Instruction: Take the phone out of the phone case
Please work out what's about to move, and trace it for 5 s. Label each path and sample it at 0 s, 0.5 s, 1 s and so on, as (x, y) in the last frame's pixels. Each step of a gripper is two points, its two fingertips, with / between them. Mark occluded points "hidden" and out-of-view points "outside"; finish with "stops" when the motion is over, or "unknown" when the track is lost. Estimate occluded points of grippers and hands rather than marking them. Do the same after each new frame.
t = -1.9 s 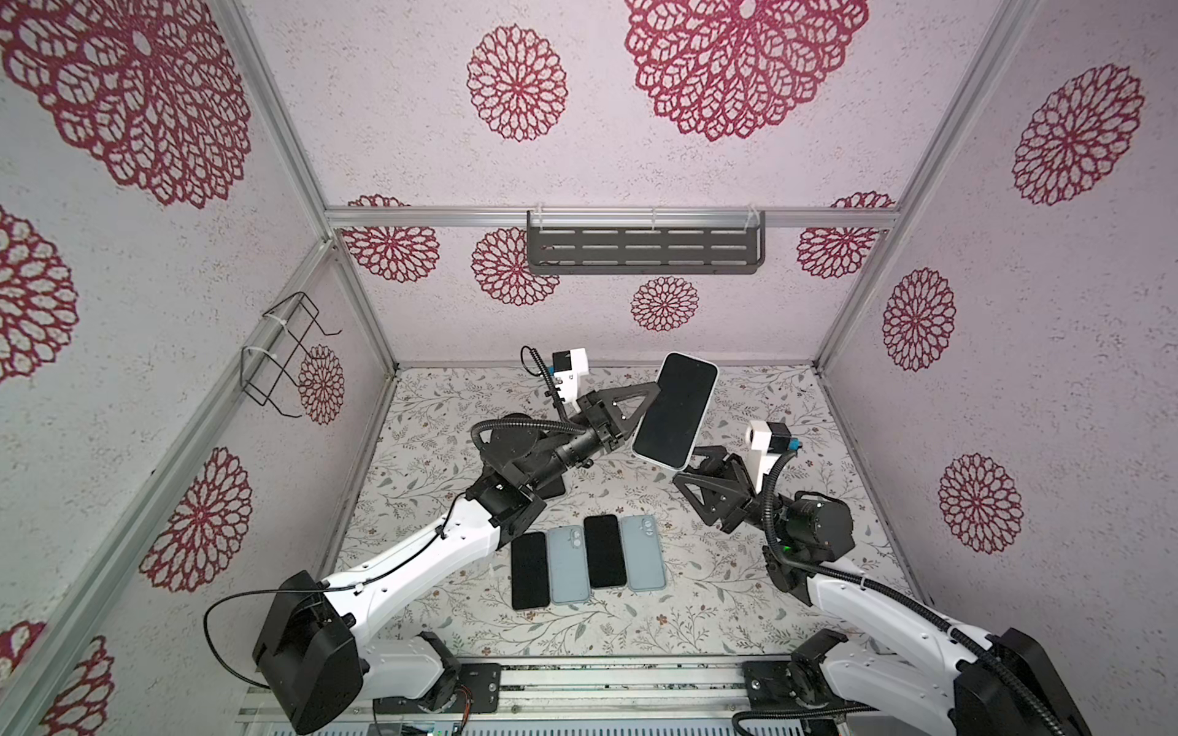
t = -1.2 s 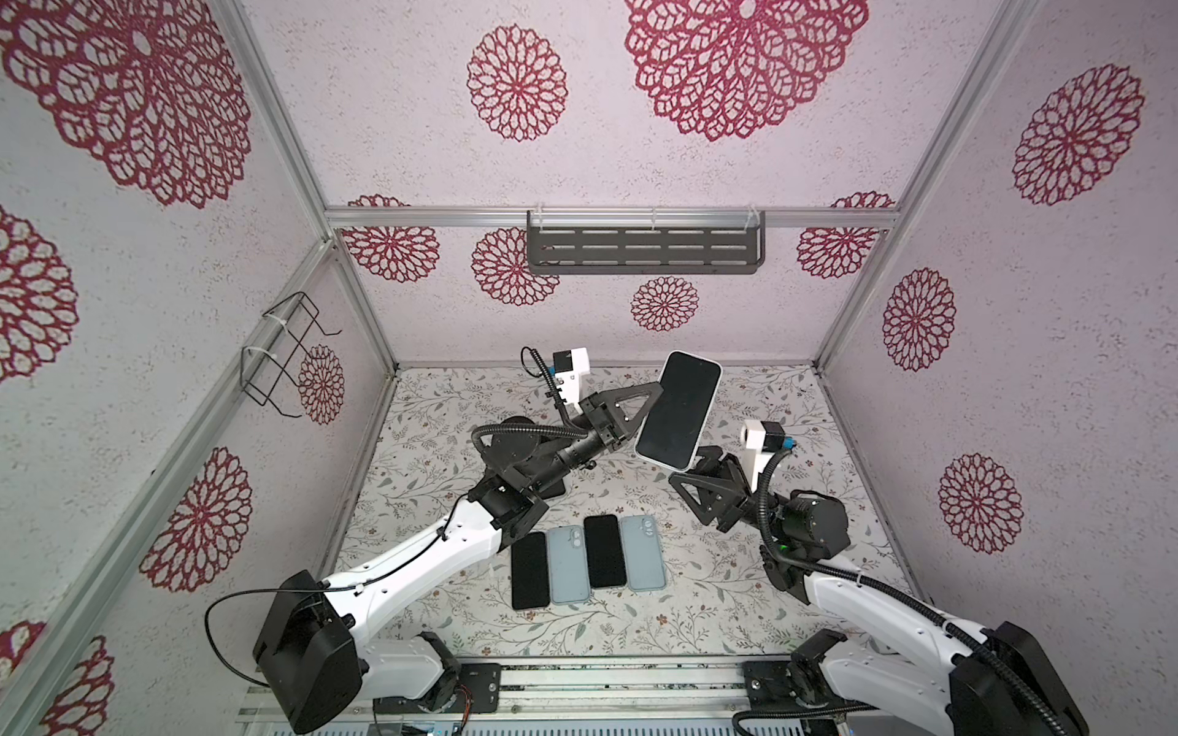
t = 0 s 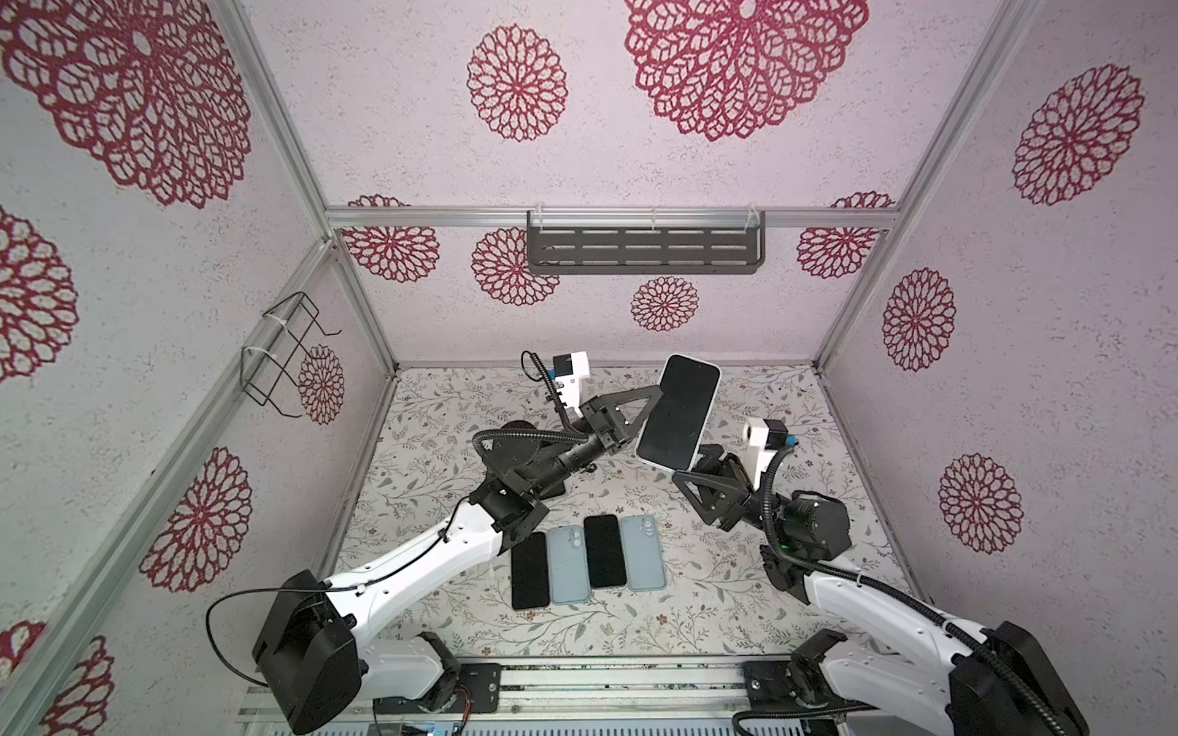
black phone: (677, 412) (677, 412) (677, 411) (677, 409) (684, 409) (687, 402) (690, 396) (689, 394) (705, 414) (697, 411) (690, 416)
light blue phone case: (677, 412) (677, 412) (677, 411) (677, 409) (684, 409) (687, 402) (690, 396) (689, 394) (704, 414) (697, 411) (690, 416)
robot's left gripper: (659, 392)/(659, 390) (658, 392)/(659, 391) (658, 392)/(658, 390) (658, 389)/(658, 387) (666, 393)/(666, 390) (676, 388)/(676, 385) (674, 382)/(674, 379) (674, 379)/(674, 376) (697, 398)/(697, 395) (681, 392)/(681, 389) (671, 392)/(670, 390)
robot's right gripper: (676, 474)/(669, 448) (676, 474)/(670, 448) (675, 472)/(669, 447) (674, 467)/(673, 443) (672, 462)/(679, 440) (680, 455)/(697, 433) (675, 446)/(699, 426) (676, 443)/(704, 425) (681, 440)/(712, 429) (682, 476)/(709, 456) (669, 493)/(681, 465)

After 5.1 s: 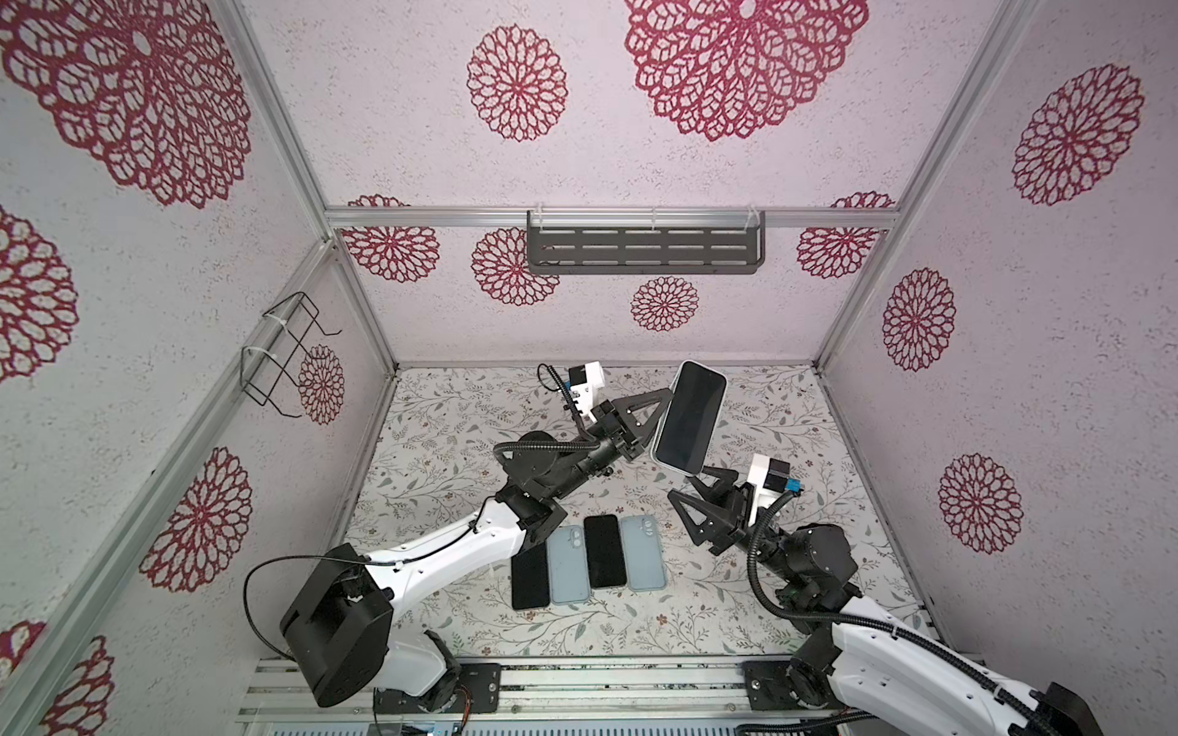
black phone: (688, 418) (683, 425) (680, 427) (679, 431) (679, 440) (679, 445) (674, 462) (670, 469) (668, 452) (666, 434) (665, 416)
light blue phone case: (688, 418) (683, 425) (680, 427) (679, 431) (679, 440) (679, 445) (674, 462) (670, 469) (668, 452) (666, 434) (665, 416)
robot's left gripper: (670, 395)/(670, 393) (662, 403)/(662, 401) (658, 406)/(657, 404) (657, 406)/(657, 403) (660, 418)/(660, 416) (658, 425)/(659, 422) (653, 438)/(660, 435) (663, 443)/(667, 443) (649, 432)/(651, 431) (638, 394)/(638, 392) (645, 394)/(645, 392)
robot's right gripper: (671, 492)/(681, 465) (694, 468)/(699, 447) (699, 439)/(696, 427) (694, 437)/(692, 433) (696, 438)/(693, 432) (693, 440)/(691, 439) (686, 454)/(684, 453) (681, 462)/(679, 460) (702, 470)/(697, 452) (699, 474)/(695, 461) (693, 469)/(688, 456)

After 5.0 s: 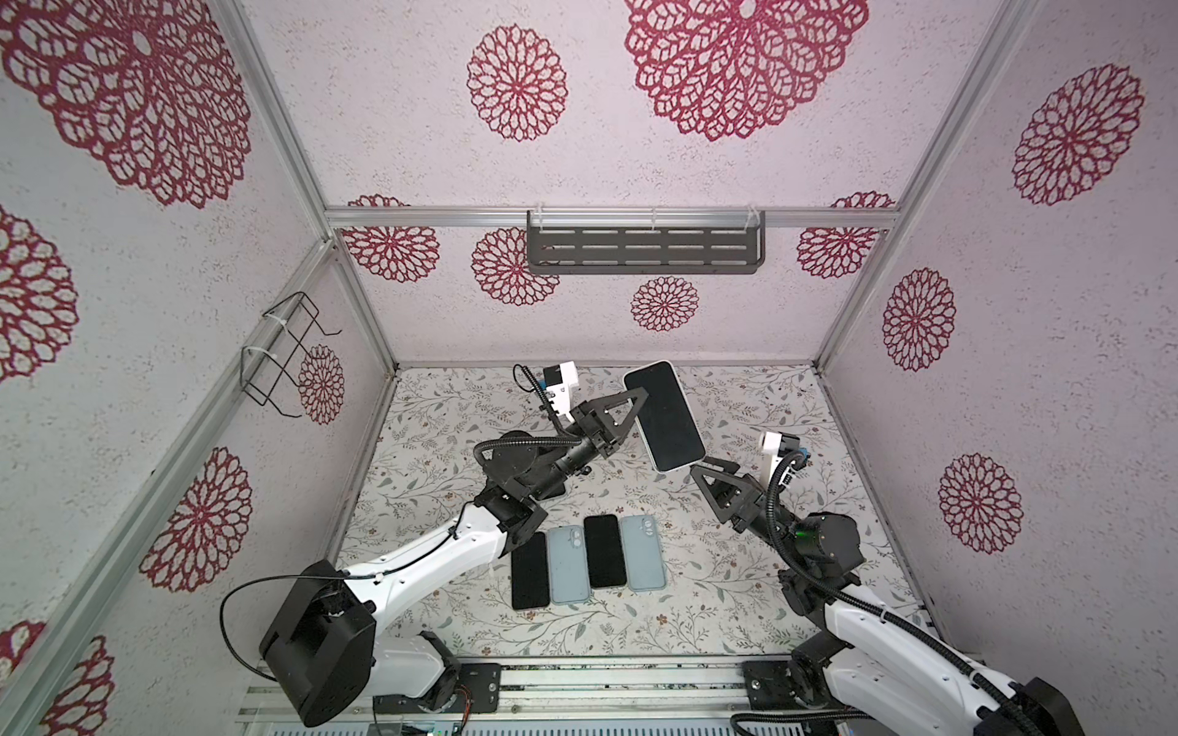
black phone: (665, 416) (667, 416) (673, 418) (680, 446) (689, 490) (697, 519) (699, 526) (699, 526) (699, 526) hidden hidden
light blue phone case: (665, 416) (667, 416) (673, 418) (680, 446) (689, 490) (697, 520) (699, 528) hidden hidden hidden hidden
robot's left gripper: (645, 394)/(645, 392) (646, 394)/(646, 392) (656, 398)/(656, 396) (660, 412)/(661, 410) (681, 489)/(692, 476) (662, 500)/(693, 481) (677, 508)/(721, 516) (683, 533)/(720, 554) (687, 531)/(715, 547) stops
robot's right gripper: (693, 469)/(688, 456) (693, 467)/(687, 455) (692, 463)/(687, 452) (695, 465)/(694, 464) (703, 519)/(703, 520) (709, 545)/(710, 546) stops

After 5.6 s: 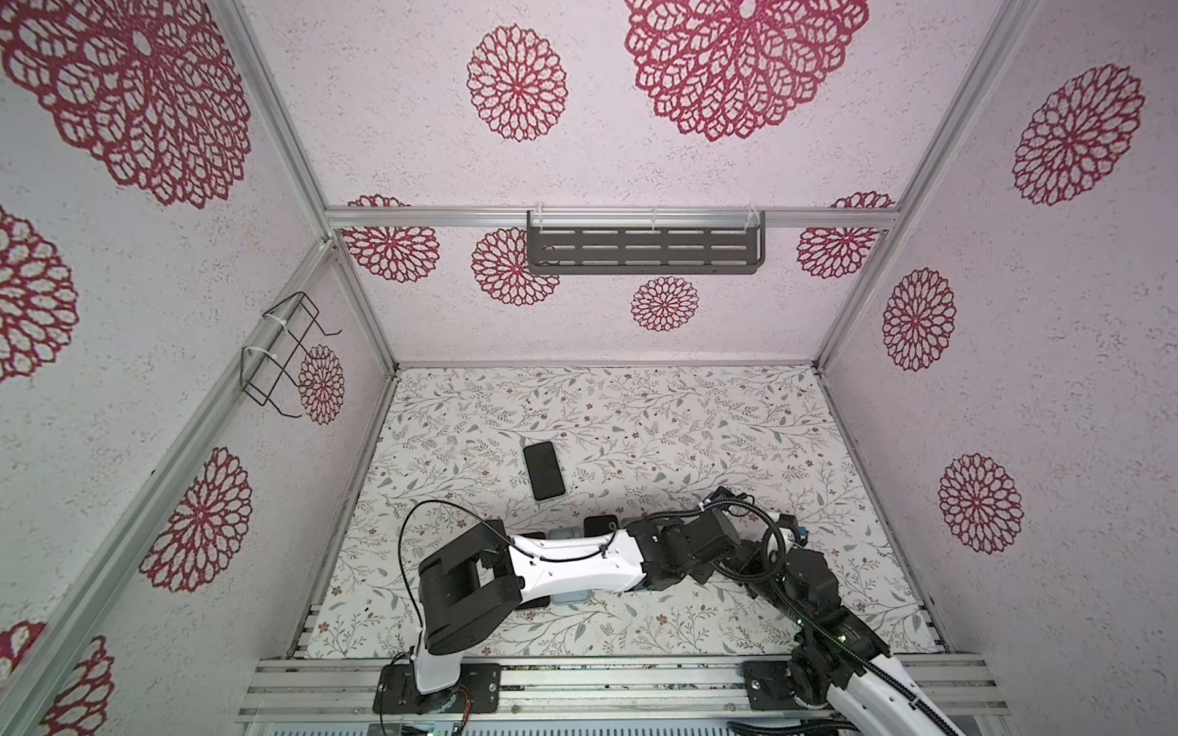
black phone: hidden hidden (698, 521) (690, 545) (687, 545) (683, 545) (673, 544) (663, 543) (653, 543) (591, 550) (571, 554)
light blue phone case: hidden hidden (710, 523) (740, 541) (744, 545) (747, 548) (728, 547) (709, 546) (690, 545) (628, 546) (607, 550)
black phone: (530, 570) (530, 570) (530, 570) (530, 570) (530, 570) (530, 570) (522, 571) (513, 572) (504, 572) (436, 592) (416, 598)
light blue phone case: (569, 565) (569, 565) (569, 565) (569, 565) (569, 565) (569, 565) (560, 565) (552, 565) (543, 565) (477, 581) (456, 587)
black phone: (604, 550) (604, 550) (604, 550) (604, 550) (604, 550) (604, 550) (596, 551) (588, 551) (580, 552) (515, 565) (495, 570)
light blue phone case: (642, 552) (642, 552) (642, 552) (642, 552) (642, 552) (642, 552) (634, 552) (626, 552) (618, 552) (554, 563) (534, 567)
robot's left gripper: (698, 534)/(704, 539) (690, 529)/(694, 532) (688, 533)/(692, 537) (693, 556)/(696, 560) (698, 560)/(702, 566) (689, 553)/(710, 580) (602, 516)/(652, 538) (546, 491)/(599, 495) (506, 474)/(558, 466) (484, 482)/(534, 469) (493, 497)/(541, 486)
robot's right gripper: (710, 541)/(711, 543) (714, 544)/(715, 546) (730, 552)/(732, 554) (746, 561)/(748, 563) (752, 568)/(754, 570) (753, 569)/(756, 571) (734, 566)/(737, 567) (723, 562)/(725, 564) (699, 571)/(702, 573) (637, 571)/(639, 572) (605, 569)/(640, 583)

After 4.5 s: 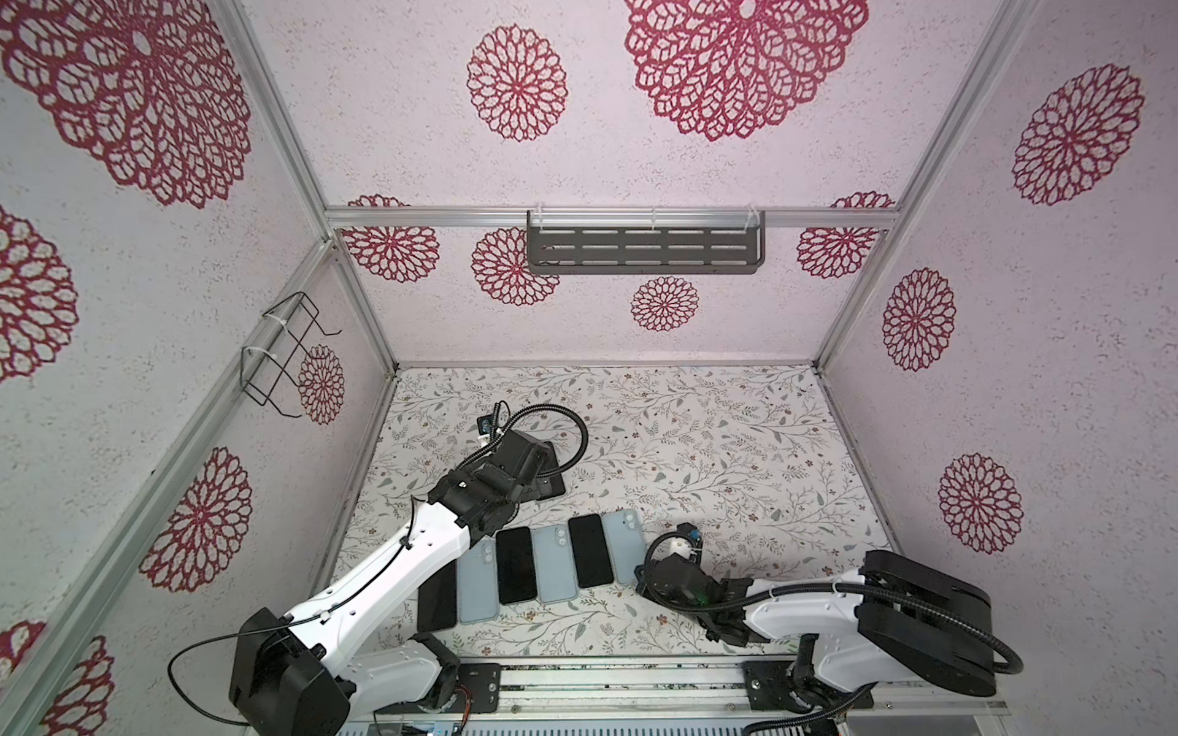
black phone in pale case: (543, 469) (543, 469) (543, 470) (543, 471) (542, 471) (541, 471) (560, 464) (571, 469) (635, 423) stops
robot's left gripper: (484, 482)/(534, 469) (493, 497)/(541, 486) (507, 490)/(550, 477) (523, 479)/(564, 467) (520, 482)/(561, 472) (529, 480)/(560, 471) (551, 474)/(579, 462) (564, 479)/(590, 465) (559, 438)/(594, 425) (600, 418)/(623, 411) (628, 410)/(638, 406)
robot's right gripper: (637, 571)/(639, 572) (605, 569)/(640, 583) (655, 549)/(696, 560) (633, 544)/(675, 547) (611, 513)/(650, 515) (594, 499)/(626, 503) (582, 485)/(602, 489) (583, 477)/(586, 478) (644, 440)/(645, 442) (661, 419)/(661, 420) (654, 434)/(654, 434)

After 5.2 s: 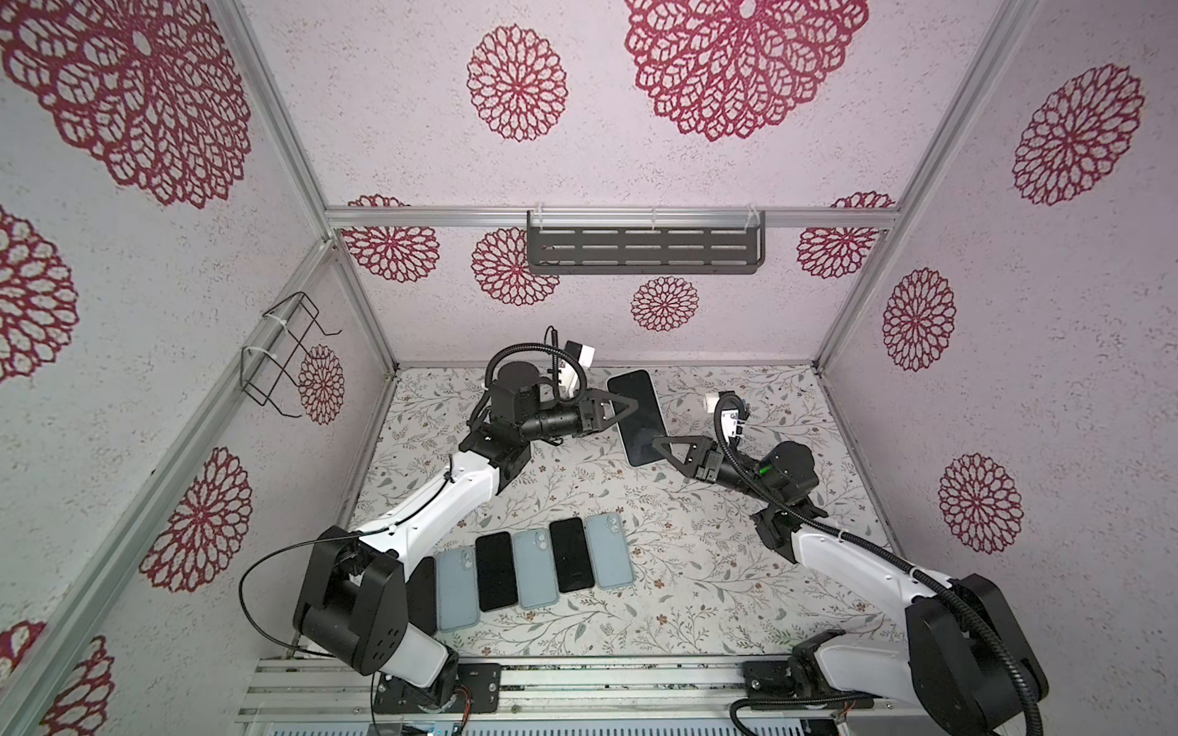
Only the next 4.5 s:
black phone in pale case: (639, 418) (623, 401) (625, 393) (626, 391) (625, 388) (635, 384) (664, 390) (646, 393) (637, 407) (640, 414)
robot's left gripper: (634, 408)/(637, 406) (618, 397)/(620, 396) (615, 385)/(617, 383) (614, 385)/(615, 383) (614, 382)/(615, 380) (624, 383)/(624, 380) (647, 377)/(647, 373) (628, 376)/(628, 373) (634, 395)/(635, 395) (637, 401)/(638, 400)
robot's right gripper: (653, 441)/(653, 441) (667, 449)/(661, 446) (655, 441)/(649, 437) (653, 432)/(649, 431) (651, 429)/(650, 429) (655, 430)/(655, 429) (678, 422)/(680, 419) (702, 460)/(726, 439) (678, 468)/(682, 445) (672, 463)/(671, 448)

